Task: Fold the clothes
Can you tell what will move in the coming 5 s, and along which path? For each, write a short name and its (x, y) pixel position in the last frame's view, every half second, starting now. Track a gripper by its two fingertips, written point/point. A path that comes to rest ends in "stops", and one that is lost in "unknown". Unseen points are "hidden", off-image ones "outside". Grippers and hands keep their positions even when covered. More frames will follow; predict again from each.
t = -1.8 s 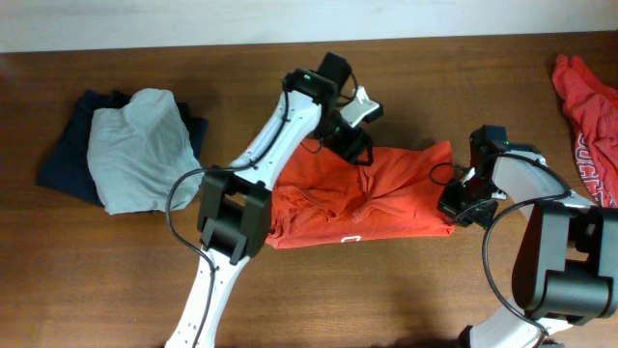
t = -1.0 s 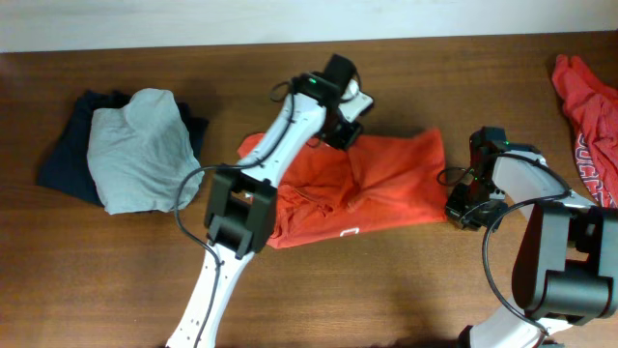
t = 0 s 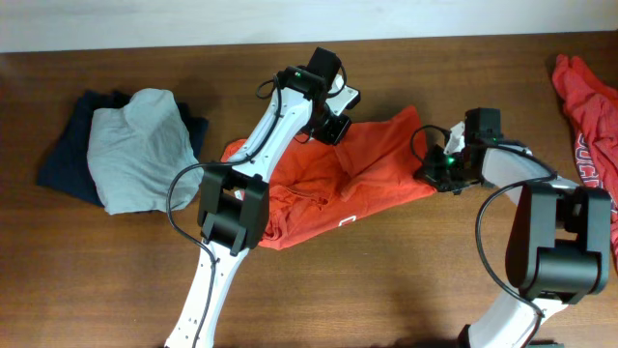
orange-red T-shirt with white lettering: (331, 180) (348, 185) (348, 185) (348, 185) (345, 190) (343, 196) stops
robot's left gripper: (339, 139)/(339, 139) (334, 134)/(334, 134) (314, 109)/(331, 115) (312, 128)/(327, 131) (360, 172)/(375, 181) (352, 191)/(360, 198) (340, 211)/(345, 215) (341, 218)/(344, 220) (321, 183)/(332, 191) (167, 113)/(196, 114) (170, 162)/(190, 152)
robot's right gripper: (416, 176)/(416, 176) (435, 192)/(435, 192) (436, 191)/(438, 193) (417, 168)/(432, 174) (436, 129)/(439, 131) (430, 136)/(431, 137) (427, 150)/(428, 150) (411, 158)/(411, 158) (411, 139)/(420, 149) (413, 155)/(437, 169) (424, 154)/(454, 169)

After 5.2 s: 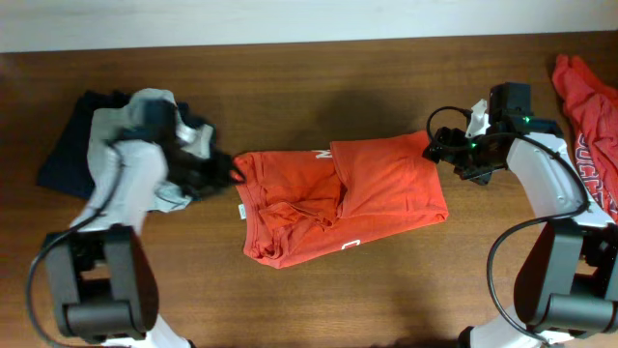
orange-red T-shirt with white lettering: (339, 198) (339, 198) (344, 198) (345, 200) (293, 188) (295, 184) (324, 193) (332, 198) (332, 199) (332, 200) (332, 205)
robot's left gripper: (223, 190)/(245, 181) (241, 213)/(265, 198) (266, 205)/(291, 193) (291, 201)/(291, 201) (232, 159)/(233, 159) (269, 156)/(270, 156) (320, 190)/(322, 191) (343, 184)/(353, 195) (307, 166)/(317, 172) (287, 189)/(287, 189) (355, 242)/(355, 242)

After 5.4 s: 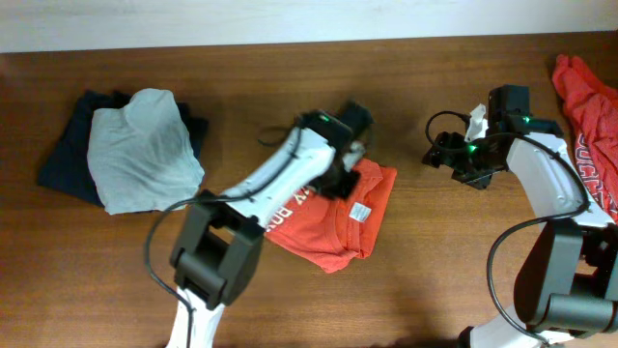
orange-red T-shirt with white lettering: (331, 209) (340, 214) (350, 218) (350, 218) (353, 221) (356, 221) (355, 221) (367, 230) (381, 237) (363, 209) (343, 180)
robot's left gripper: (333, 194)/(333, 194) (355, 188)/(355, 188) (358, 184)/(364, 186) (316, 155)/(323, 156) (328, 188)/(330, 188) (328, 190)/(328, 190) (305, 183)/(331, 185) (328, 197)/(345, 211) (355, 217)/(364, 228) (325, 176)/(326, 176) (309, 169)/(326, 168)
robot's right gripper: (424, 160)/(452, 175) (424, 160)/(452, 175) (423, 164)/(452, 179) (385, 183)/(385, 183) (388, 211)/(388, 211) (408, 208)/(409, 208) (420, 204)/(423, 206) (420, 204)/(423, 206) (420, 205)/(423, 206) (436, 182)/(439, 185) (374, 158)/(374, 158)

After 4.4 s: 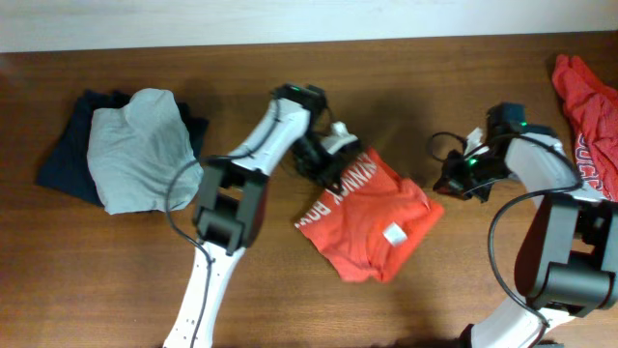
orange-red T-shirt with white lettering: (369, 217) (348, 188) (346, 184) (349, 189) (348, 192) (309, 171) (223, 136) (146, 144) (132, 153) stops
robot's left gripper: (339, 189)/(339, 189) (309, 167)/(317, 167) (303, 168)/(324, 163) (323, 166)/(342, 164) (349, 179)/(351, 179) (293, 142)/(297, 142) (206, 125)/(211, 124) (121, 138)/(126, 135) (69, 159)/(110, 138) (39, 103)/(95, 95) outside/(87, 150)
robot's right gripper: (435, 187)/(438, 190) (399, 172)/(399, 172) (358, 172)/(358, 172) (360, 174)/(360, 174) (363, 178)/(363, 178) (389, 144)/(389, 144) (391, 141)/(392, 141) (392, 141)/(392, 141) (392, 144)/(392, 144) (399, 119)/(401, 120) (439, 129)/(498, 120)

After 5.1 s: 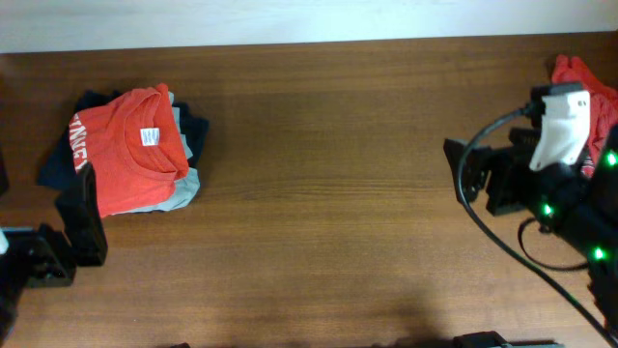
robot's left gripper: outside/(86, 167) outside/(91, 155) outside/(91, 156) outside/(91, 156) outside/(91, 156) outside/(91, 156) outside/(91, 156) (22, 110)/(111, 113) (155, 157)/(213, 181) (169, 216)/(222, 233) (174, 220)/(225, 234)
robot's right gripper: (448, 145)/(509, 135) (447, 146)/(509, 137) (460, 158)/(526, 150) (436, 211)/(489, 207) (422, 234)/(469, 229) (420, 227)/(466, 222) stops

